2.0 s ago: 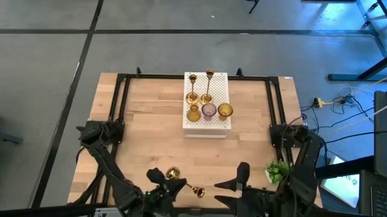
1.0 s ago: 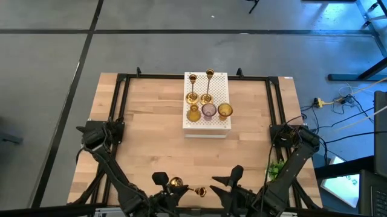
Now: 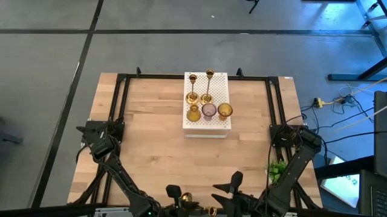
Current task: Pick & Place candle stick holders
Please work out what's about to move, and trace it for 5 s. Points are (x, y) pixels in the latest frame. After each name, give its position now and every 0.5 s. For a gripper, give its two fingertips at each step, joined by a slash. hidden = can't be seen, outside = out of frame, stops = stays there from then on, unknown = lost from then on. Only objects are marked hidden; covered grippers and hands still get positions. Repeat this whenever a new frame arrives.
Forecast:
gold candlestick holder: (198, 204) (196, 201) (193, 199) (189, 201) (182, 206) (181, 207) (181, 208) (180, 209) (179, 208) (182, 205) (184, 202)
robot's left gripper: (199, 204)/(199, 204) (202, 206)/(202, 206) (196, 197)/(195, 198) (190, 203)/(189, 203) (183, 208)/(182, 209) (186, 208)/(186, 208) (183, 210)/(183, 211) (182, 210)/(182, 211) (182, 208)/(182, 208) (185, 205)/(184, 205) (187, 201)/(187, 201)
robot's right gripper: (212, 193)/(213, 185) (221, 197)/(223, 188) (222, 198)/(224, 189) (218, 177)/(219, 176) outside (188, 200)/(188, 199) (190, 206)/(189, 205) (193, 215)/(192, 214) (186, 206)/(184, 196) (184, 209)/(181, 198) (183, 206)/(180, 195)

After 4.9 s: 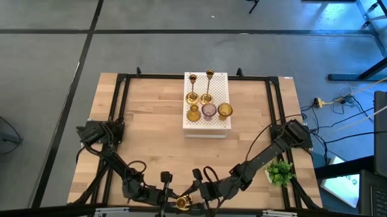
gold candlestick holder: (184, 203) (185, 201) (184, 201) (184, 198) (195, 188) (200, 180) (203, 165) (207, 146) (216, 118) (224, 93) (231, 78)
robot's left gripper: (186, 202)/(186, 202) (187, 200)/(187, 200) (187, 200)/(186, 201) (176, 201)/(175, 212) (166, 194)/(167, 206) (169, 187)/(170, 199) (173, 174)/(175, 185) (173, 165)/(172, 175) (176, 159)/(175, 169) (172, 151)/(169, 160) (170, 150)/(167, 159)
robot's right gripper: (183, 206)/(180, 195) (183, 204)/(181, 196) (182, 199)/(181, 198) (182, 199)/(182, 198) (191, 190)/(191, 189) (202, 181)/(201, 180) (204, 166)/(204, 165) (208, 147)/(208, 146) (219, 120)/(219, 119) (220, 92)/(220, 91) (228, 81)/(228, 81)

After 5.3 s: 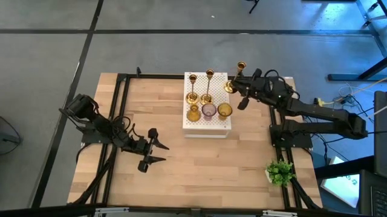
gold candlestick holder: (235, 78) (232, 82) (232, 86) (232, 88) (227, 88) (223, 89) stops
robot's left gripper: (169, 150)/(166, 159) (170, 147)/(168, 156) (173, 148)/(169, 157) (173, 147)/(170, 156) (170, 157)/(165, 166) (168, 160)/(163, 169) stops
robot's right gripper: (231, 81)/(231, 80) (226, 87)/(226, 87) (229, 90)/(229, 89) (227, 91)/(227, 90) (224, 89)/(225, 89) (220, 92)/(220, 91) (219, 93)/(220, 92) stops

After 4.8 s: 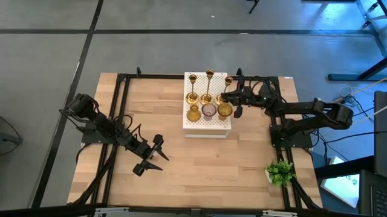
robot's left gripper: (169, 161)/(163, 170) (169, 161)/(163, 170) (168, 162)/(162, 171) (168, 162)/(162, 171) (168, 162)/(162, 171) (168, 163)/(162, 171) (168, 163)/(162, 171) (168, 163)/(162, 172) (168, 163)/(162, 172) (167, 165)/(160, 173) (164, 168)/(157, 177)
robot's right gripper: (221, 94)/(221, 94) (219, 95)/(219, 94) (219, 94)/(219, 94) (219, 95)/(219, 93) (219, 95)/(220, 92) (219, 97)/(220, 91) (222, 97)/(223, 90) (229, 95)/(231, 89) (235, 110)/(235, 102) (238, 120)/(236, 112) (237, 126)/(236, 118)

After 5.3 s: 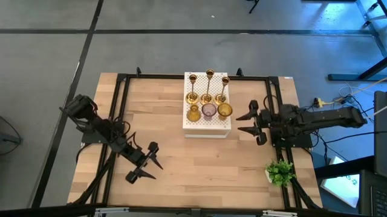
robot's left gripper: (163, 170)/(156, 179) (161, 174)/(154, 183) (160, 175)/(153, 185) (161, 180)/(154, 189) (162, 181)/(155, 191) (162, 181)/(155, 191) (160, 183)/(153, 193) (160, 183)/(154, 192) (161, 182)/(154, 192) (161, 182)/(154, 192) (158, 179)/(152, 188)
robot's right gripper: (238, 128)/(236, 120) (238, 131)/(237, 122) (242, 130)/(240, 122) (242, 133)/(240, 125) (241, 134)/(239, 126) (241, 135)/(239, 127) (243, 131)/(242, 123) (244, 129)/(243, 121) (243, 124)/(242, 117) stops

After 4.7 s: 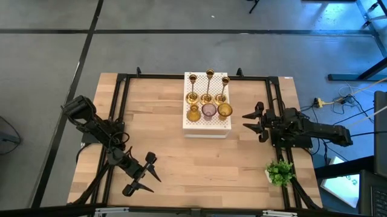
robot's left gripper: (161, 182)/(154, 192) (155, 168)/(149, 178) (152, 157)/(146, 166) (158, 148)/(153, 157) (153, 143)/(148, 151) (150, 138)/(146, 147) (152, 132)/(148, 141) (153, 129)/(150, 138) stops

